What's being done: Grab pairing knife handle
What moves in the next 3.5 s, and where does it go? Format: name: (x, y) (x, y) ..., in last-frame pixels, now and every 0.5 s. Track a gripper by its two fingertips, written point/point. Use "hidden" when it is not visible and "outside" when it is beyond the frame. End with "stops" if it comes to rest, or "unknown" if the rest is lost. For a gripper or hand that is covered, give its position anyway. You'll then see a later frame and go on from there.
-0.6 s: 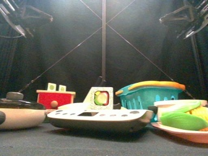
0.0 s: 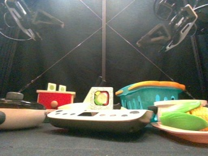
left gripper: (63, 25)/(41, 39) (58, 30)/(48, 42) (53, 34)/(55, 45) (51, 36)/(58, 46) stops
right gripper: (138, 44)/(160, 52) (129, 65)/(144, 70) (121, 86)/(128, 89) (117, 95)/(121, 97) (117, 98)/(119, 99) (115, 103)/(118, 103) (115, 107)/(118, 106) (116, 108)/(118, 108)

